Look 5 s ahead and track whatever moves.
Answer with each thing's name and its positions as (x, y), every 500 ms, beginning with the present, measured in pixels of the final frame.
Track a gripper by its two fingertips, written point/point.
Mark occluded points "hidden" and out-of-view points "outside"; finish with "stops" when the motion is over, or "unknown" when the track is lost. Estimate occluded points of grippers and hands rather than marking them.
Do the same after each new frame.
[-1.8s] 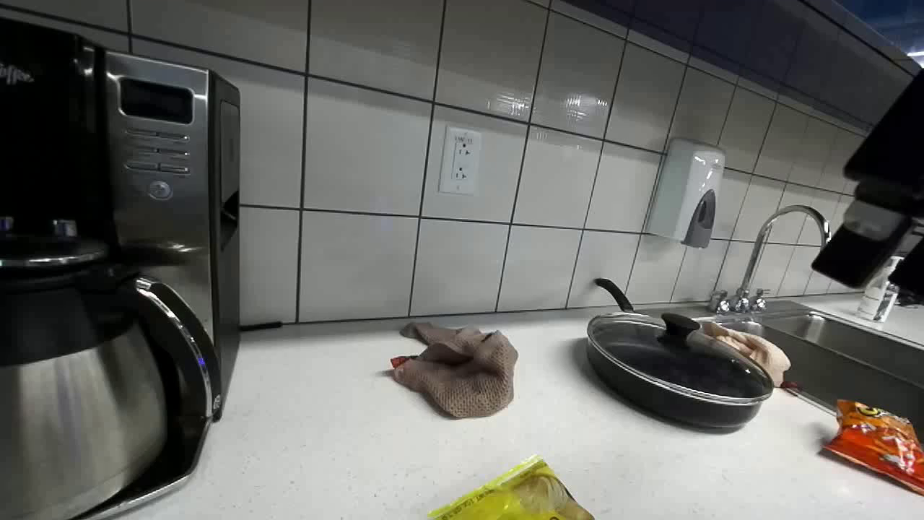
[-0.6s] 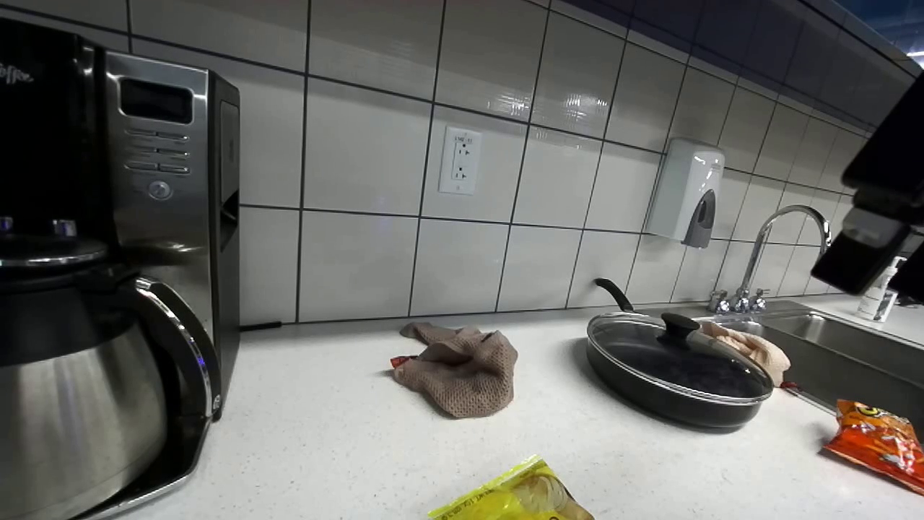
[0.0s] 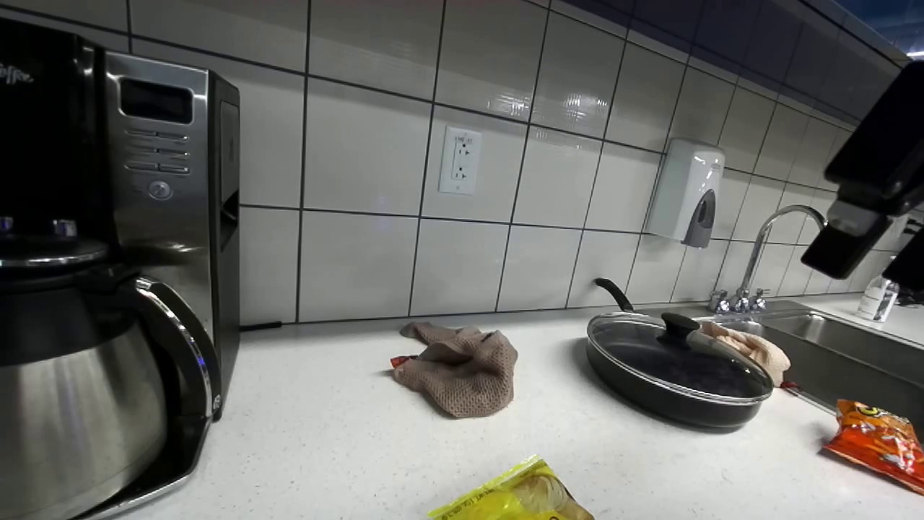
gripper: (889, 278)/(823, 270) (866, 276)/(792, 263) (835, 293)/(763, 278) (795, 301)/(731, 286) (754, 301)/(698, 287) (721, 307)/(669, 293) (720, 307)/(669, 293) (720, 307)/(669, 293) (719, 311)/(668, 297) (721, 325)/(669, 312) (719, 332)/(667, 320)

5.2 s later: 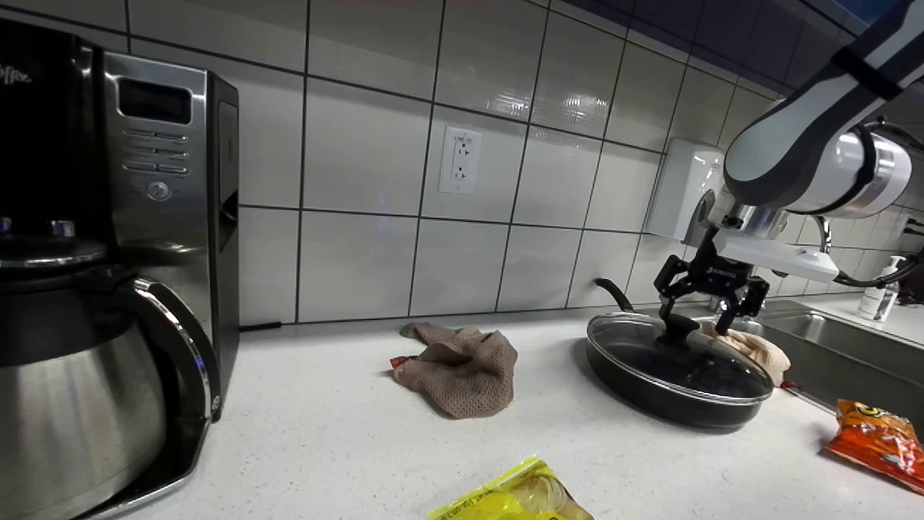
glass pan lid with black knob: (679, 355) (678, 354) (677, 353) (676, 351) (683, 332) (687, 345) (696, 380) (710, 426) (723, 454) (734, 460) (748, 469)
gripper: (716, 331)/(665, 319) (708, 332)/(657, 321) (694, 332)/(659, 324) (689, 327)/(656, 321) (696, 302)/(662, 295) (696, 310)/(663, 304) (700, 336)/(666, 332) (707, 372)/(673, 371) (718, 401)/(684, 405) (725, 397)/(693, 402) (737, 397)/(705, 404)

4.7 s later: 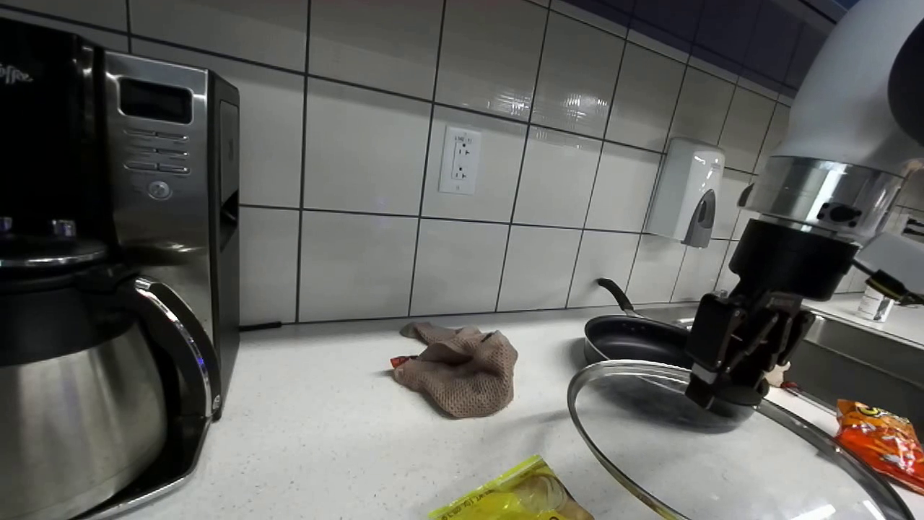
glass pan lid with black knob: (741, 459) (754, 477) (763, 497) (764, 508) (750, 503) (736, 498) (728, 495) stops
gripper: (729, 394)/(698, 400) (747, 409)/(715, 416) (764, 432)/(727, 439) (780, 455)/(739, 463) (778, 474)/(734, 479) (765, 469)/(721, 473) (760, 448)/(700, 450) (732, 405)/(671, 404) (683, 367)/(625, 362) (614, 367)/(563, 360) (590, 388)/(543, 385)

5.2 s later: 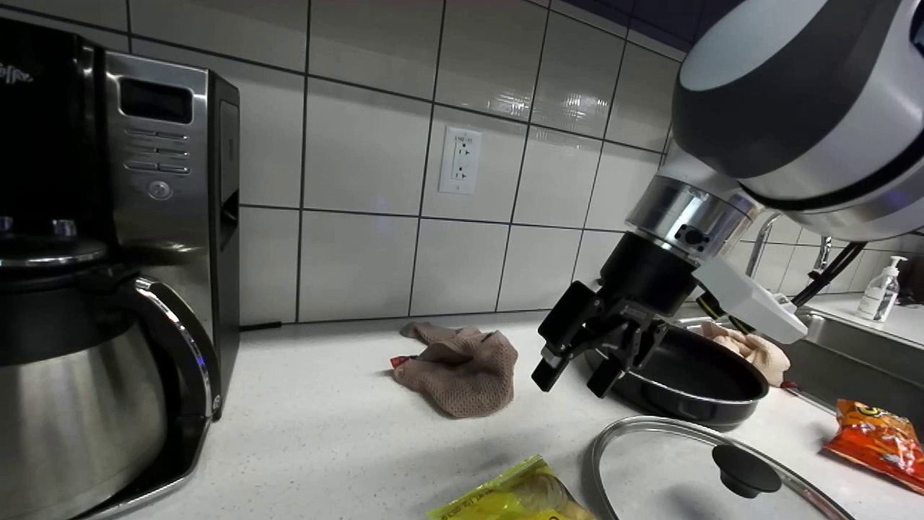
yellow Lay's chip bag: (520, 513) (520, 513) (520, 513) (520, 513) (520, 514) (520, 515) (520, 516) (521, 517) (519, 506) (525, 478) (540, 440)
gripper: (590, 388)/(543, 385) (578, 403)/(531, 403) (560, 423)/(515, 424) (548, 447)/(506, 457) (548, 473)/(507, 488) (547, 471)/(506, 487) (535, 473)/(513, 481) (523, 476)/(522, 476) (515, 455)/(514, 456) (511, 402)/(511, 402) (520, 359)/(520, 359)

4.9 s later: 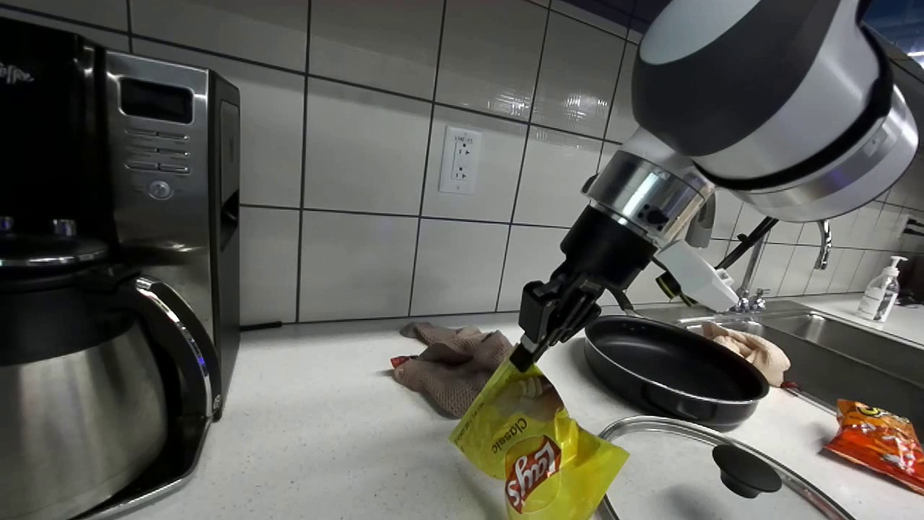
yellow Lay's chip bag: (537, 446) (559, 397) (582, 358) (614, 335) (647, 316) (652, 313) (657, 309) (661, 308) (655, 332) (664, 350) (681, 373)
gripper: (519, 365)/(518, 365) (535, 320)/(534, 320) (565, 287)/(565, 287) (606, 271)/(605, 271) (646, 256)/(645, 256) (647, 250)/(647, 250) (656, 242)/(655, 242) (665, 254)/(665, 253) (656, 282)/(655, 282) (673, 312)/(661, 308) (707, 324)/(673, 312)

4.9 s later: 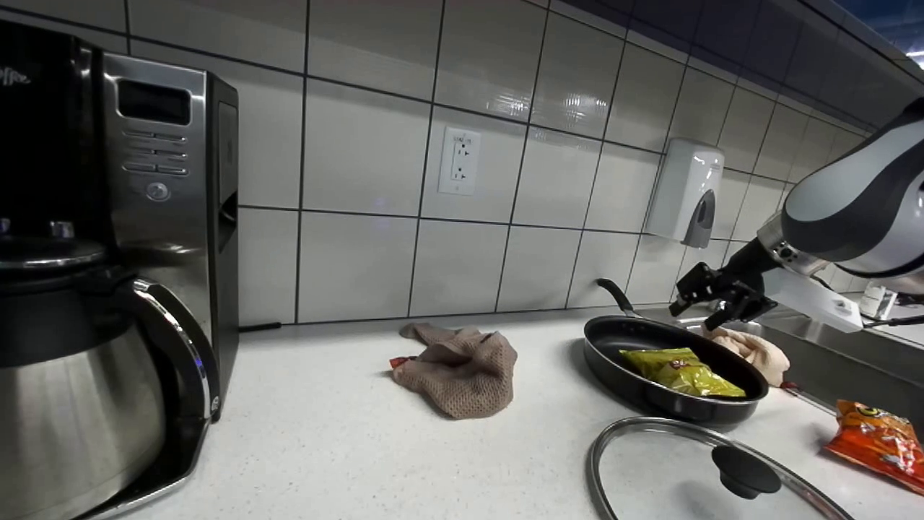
gripper: (705, 323)/(674, 313) (709, 328)/(669, 314) (750, 346)/(704, 329) (833, 360)/(776, 348) (880, 361)/(817, 350) (880, 361)/(817, 350) (886, 366)/(822, 354) (896, 379)/(837, 369) (880, 383)/(832, 372) (902, 406)/(859, 395) (897, 413)/(855, 402)

